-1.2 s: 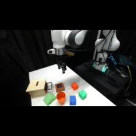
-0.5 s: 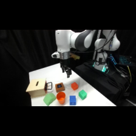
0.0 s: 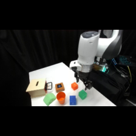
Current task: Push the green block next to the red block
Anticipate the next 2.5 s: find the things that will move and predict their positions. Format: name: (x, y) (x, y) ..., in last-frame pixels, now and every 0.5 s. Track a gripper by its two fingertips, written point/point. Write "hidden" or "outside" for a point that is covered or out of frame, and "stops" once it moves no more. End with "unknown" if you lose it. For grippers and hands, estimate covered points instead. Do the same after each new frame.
green cube block: (83, 95) (83, 95) (83, 95) (82, 94) (77, 88) (78, 86)
red cube block: (75, 86) (75, 86) (75, 86) (75, 86) (73, 84) (74, 83)
black robot gripper: (77, 82)/(85, 90) (85, 91)/(96, 101) (87, 98)/(97, 107) (84, 98)/(92, 107) (74, 87)/(78, 95) (68, 81)/(72, 87)

